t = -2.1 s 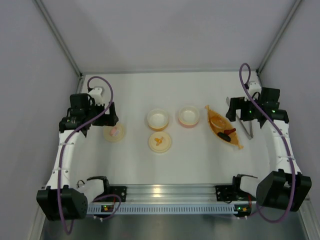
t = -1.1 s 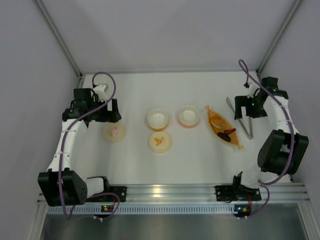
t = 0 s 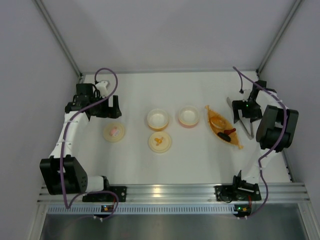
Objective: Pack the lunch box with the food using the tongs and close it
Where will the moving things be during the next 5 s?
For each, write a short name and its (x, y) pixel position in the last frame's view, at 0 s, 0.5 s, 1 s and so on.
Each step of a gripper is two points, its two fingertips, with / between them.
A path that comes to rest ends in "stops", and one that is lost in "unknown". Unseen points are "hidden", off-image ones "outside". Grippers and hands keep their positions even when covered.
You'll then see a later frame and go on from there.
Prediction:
metal tongs: (244, 119) (245, 119) (245, 119) (245, 119) (247, 118) (249, 117) (252, 115) (254, 111) (256, 111) (252, 114) (247, 120)
robot's right gripper: (235, 123)/(250, 122) (233, 120)/(248, 120) (241, 116)/(257, 115) (239, 123)/(254, 122) (239, 121)/(254, 120) (242, 120)/(251, 120) (247, 119)/(255, 119) (250, 114)/(258, 113) (254, 115)/(259, 112) (249, 120)/(254, 116) (243, 126)/(249, 119)

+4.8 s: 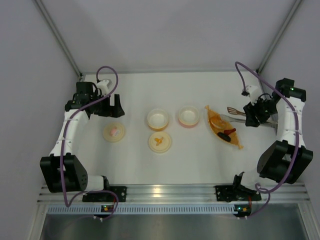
metal tongs: (249, 119) (246, 120) (242, 125) (241, 127) (242, 124) (243, 122) (244, 121) (240, 122) (238, 124) (240, 113) (214, 107)
orange bread bun: (218, 122) (218, 122) (217, 122) (217, 122) (217, 122) (217, 122) (217, 122) (217, 122) (217, 122) (217, 108) (190, 103)
robot's right gripper: (246, 125)/(251, 119) (241, 127)/(247, 120) (238, 131)/(243, 126) (238, 132)/(243, 128) (239, 130)/(244, 126) (240, 128)/(245, 123) (240, 126)/(246, 121) (237, 127)/(243, 122) (236, 130)/(240, 126) (238, 118)/(241, 115) (212, 111)/(215, 108)

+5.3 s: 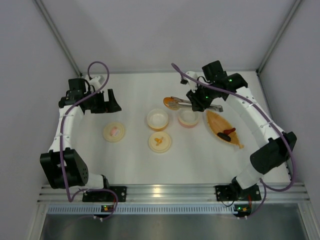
metal tongs: (194, 106) (179, 109) (177, 110) (176, 113) (175, 115) (173, 115) (186, 111) (204, 107) (232, 117) (249, 121) (253, 123)
orange bread bun: (170, 103) (157, 109) (156, 110) (156, 113) (156, 115) stops
robot's right gripper: (193, 109)/(196, 105) (177, 114)/(180, 110) (175, 115)/(178, 111) (176, 120)/(179, 116) (176, 122)/(178, 118) (173, 120)/(176, 114) (172, 120)/(176, 113) (191, 106)/(196, 100) (230, 123)/(235, 118) (260, 125)/(263, 120) (261, 128)/(263, 122)

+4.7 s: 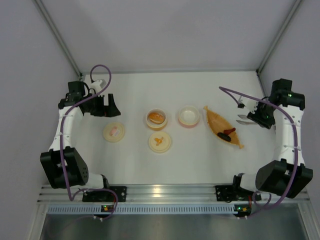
metal tongs: (256, 121) (251, 124) (246, 125) (245, 126) (243, 127) (243, 125) (243, 122) (243, 125) (242, 125) (242, 125) (241, 124)
robot's right gripper: (262, 126)/(265, 121) (257, 129)/(259, 123) (252, 129)/(254, 123) (251, 130)/(252, 124) (250, 131)/(251, 126) (251, 128)/(251, 125) (250, 121)/(251, 117) (251, 129)/(252, 124) (250, 130)/(250, 124) stops

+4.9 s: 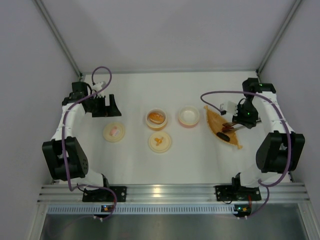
metal tongs: (241, 125) (238, 118) (236, 111) (236, 114) (236, 118) (234, 120) (233, 123) (234, 125) (237, 122) stops
red sausage piece: (227, 129) (222, 126) (217, 122) (216, 124) (216, 125) stops
robot's right gripper: (249, 128)/(250, 122) (247, 128)/(247, 125) (243, 114)/(243, 112) (242, 119)/(243, 114) (238, 123)/(240, 118) (235, 125)/(237, 121) (234, 128)/(237, 124) (234, 131)/(237, 127) (236, 128)/(239, 123) stops

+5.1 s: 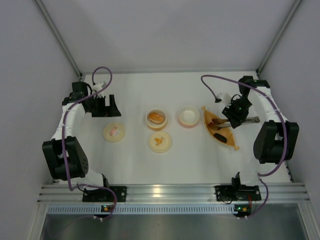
metal tongs: (235, 122) (234, 122) (234, 120) (233, 112) (231, 106) (221, 106) (211, 109) (210, 111) (210, 111) (226, 118) (236, 127)
red sausage piece: (214, 125) (213, 125) (213, 123) (213, 115) (210, 108) (199, 108) (189, 113) (189, 116) (189, 119) stops
robot's right gripper: (234, 127)/(236, 123) (232, 127)/(234, 124) (233, 124)/(234, 121) (232, 115)/(234, 113) (231, 111)/(232, 108) (215, 111)/(216, 108) (211, 114)/(213, 111) (209, 117)/(211, 114) (209, 117)/(211, 113) (225, 117)/(226, 115) (239, 134)/(240, 131)

